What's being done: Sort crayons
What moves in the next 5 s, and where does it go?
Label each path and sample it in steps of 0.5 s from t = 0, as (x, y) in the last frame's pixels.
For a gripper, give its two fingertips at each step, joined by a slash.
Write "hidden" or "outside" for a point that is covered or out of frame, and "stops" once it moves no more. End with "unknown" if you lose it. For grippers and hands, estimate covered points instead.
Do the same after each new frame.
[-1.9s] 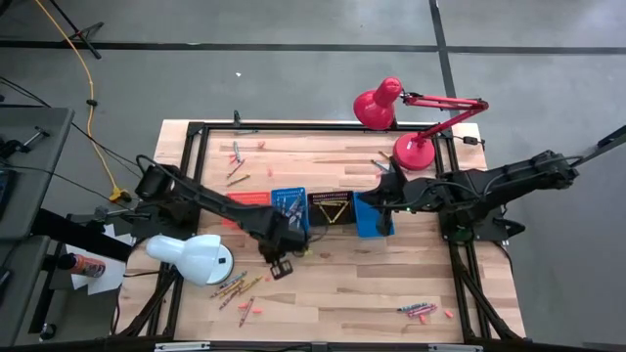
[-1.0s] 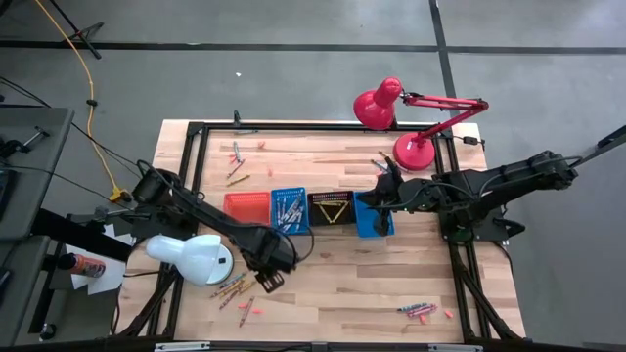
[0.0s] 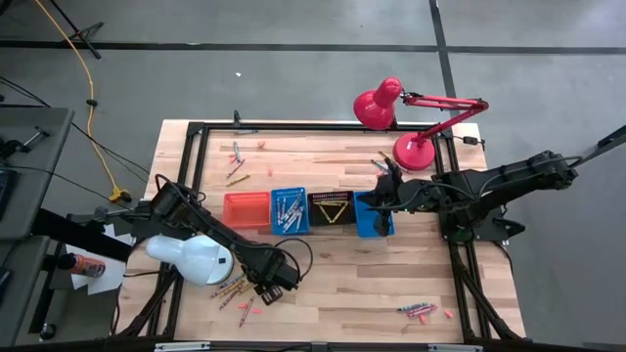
robot's left gripper: (251, 278)/(256, 287) (254, 282)/(255, 283) (255, 282)/(255, 282) (256, 274)/(256, 274) (285, 254)/(286, 254) (320, 223)/(320, 223) (319, 226)/(319, 226) (319, 229)/(319, 229) stops
robot's right gripper: (359, 198)/(359, 198) (359, 198)/(359, 198) (359, 198)/(359, 198) (359, 198)/(359, 198) (359, 198)/(359, 198) (359, 201)/(359, 201) (376, 245)/(376, 245) (399, 276)/(410, 275) (409, 278)/(421, 278) (413, 284)/(424, 284) (414, 281)/(415, 281)

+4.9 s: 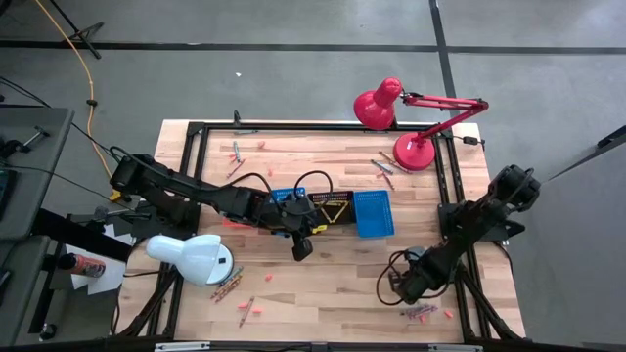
yellow crayon: hidden hidden hidden (343, 207) (342, 204) (335, 208) (327, 213) stops
robot's left gripper: (320, 231)/(320, 231) (318, 220)/(318, 220) (291, 185)/(291, 185) (302, 195)/(302, 195) (302, 189)/(302, 189) (302, 189)/(302, 189) (302, 190)/(302, 190) (302, 191)/(302, 191) (302, 191)/(302, 191) (297, 164)/(298, 166) (245, 168)/(253, 172)
robot's right gripper: (415, 282)/(415, 282) (401, 270)/(401, 270) (361, 229)/(361, 229) (342, 205)/(342, 205) (341, 201)/(341, 201) (328, 195)/(328, 195) (326, 200)/(326, 200) (327, 207)/(330, 202) (353, 190)/(357, 181) (360, 183)/(365, 175) (359, 184)/(364, 177)

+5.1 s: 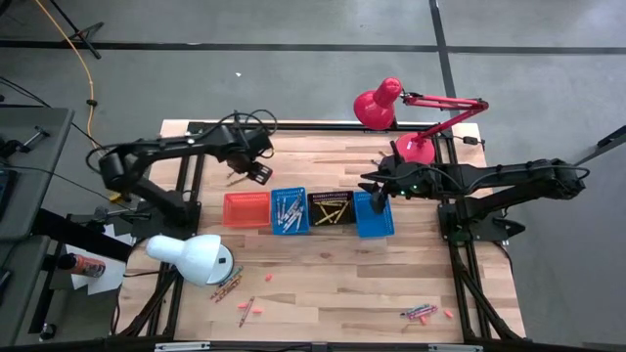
yellow crayon: (238, 180) (238, 180) (238, 180) (238, 180) (239, 181) (253, 170) (306, 164) (315, 178) (324, 191) (334, 204) (333, 203)
robot's left gripper: (246, 169)/(254, 174) (242, 174)/(249, 179) (236, 179)/(242, 184) (236, 180)/(237, 181) (241, 180)/(241, 180) (259, 168)/(259, 168) (309, 161)/(309, 161) (312, 176)/(312, 176) (324, 185)/(324, 185) (333, 207)/(333, 208) (328, 200)/(330, 209)
robot's right gripper: (359, 184)/(364, 177) (359, 183)/(364, 177) (359, 183)/(365, 177) (359, 183)/(365, 177) (359, 183)/(365, 177) (359, 183)/(365, 177) (358, 183)/(363, 177) (347, 184)/(349, 175) stops

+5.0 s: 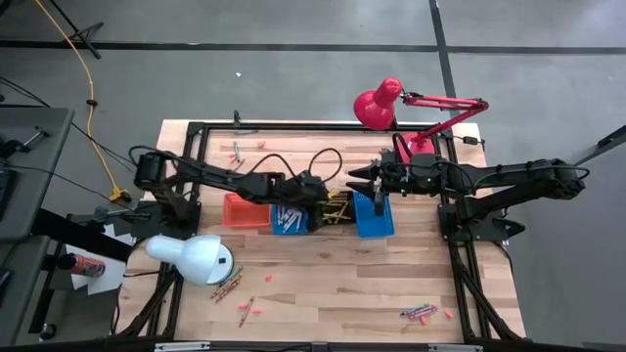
yellow crayon: (388, 158) (388, 158) (388, 158) hidden hidden hidden (388, 158) (386, 160) (383, 162) hidden (313, 184)
blue crayon: hidden hidden hidden hidden hidden hidden (381, 167) (376, 171) (365, 177) (360, 179) hidden
robot's left gripper: (328, 200)/(330, 209) (310, 170)/(312, 181) (298, 171)/(300, 182) (298, 172)/(300, 183) (298, 171)/(300, 182) (298, 171)/(300, 181) (297, 172)/(300, 182) (297, 174)/(300, 183) (297, 173)/(300, 183) (290, 168)/(293, 178) (287, 166)/(290, 176)
robot's right gripper: (348, 183)/(349, 174) (348, 184)/(350, 175) (348, 183)/(350, 173) (348, 179)/(351, 171) (357, 178)/(365, 173) (377, 158)/(385, 154) (380, 156)/(388, 154) (380, 162)/(382, 161) (379, 164)/(380, 164) (353, 164)/(353, 164) (311, 181)/(311, 181)

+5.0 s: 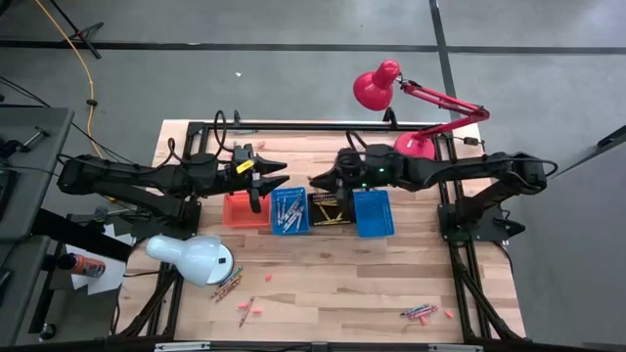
yellow crayon: (313, 184) (332, 181) (328, 191) (323, 202) (324, 207) (328, 207) stops
robot's left gripper: (287, 166)/(290, 176) (287, 166)/(290, 177) (287, 166)/(290, 176) (286, 163)/(289, 174) (286, 161)/(289, 172) (286, 161)/(289, 172) (286, 162)/(289, 172) (288, 161)/(291, 170) (270, 212)/(275, 221) (250, 258)/(257, 267) (242, 273)/(250, 282)
robot's right gripper: (311, 181)/(311, 181) (331, 177)/(331, 177) (333, 178)/(333, 178) (322, 196)/(322, 196) (324, 204)/(325, 202) (324, 205)/(326, 197) (345, 201)/(346, 191) (343, 195)/(344, 185) (346, 198)/(349, 189) (369, 215)/(369, 204) (367, 215)/(368, 204)

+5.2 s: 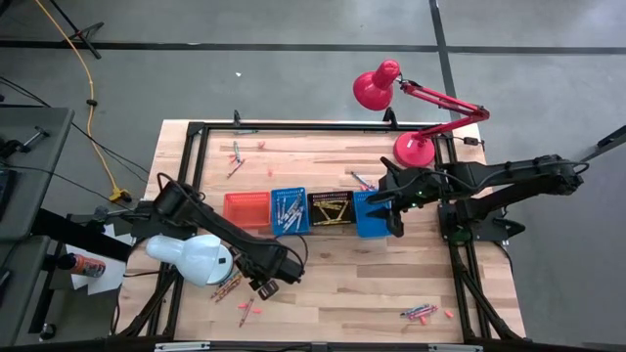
yellow crayon: (231, 286) (231, 286) (231, 286) (233, 287) (233, 284) (245, 268) (305, 222) (331, 211) (338, 211) stops
robot's left gripper: (242, 273)/(248, 282) (234, 275)/(240, 284) (236, 276)/(242, 284) (241, 276)/(241, 276) (241, 275)/(241, 275) (250, 260)/(250, 260) (317, 218)/(317, 219) (333, 188)/(333, 188) (326, 182)/(326, 182) (310, 185)/(310, 185) (301, 185)/(301, 185)
robot's right gripper: (367, 215)/(368, 204) (367, 214)/(368, 204) (367, 213)/(368, 202) (367, 213)/(368, 202) (367, 213)/(368, 202) (366, 212)/(367, 202) (370, 211)/(370, 200) (385, 202)/(384, 191) (384, 203)/(383, 192) (383, 205)/(382, 193) (365, 205)/(367, 195)

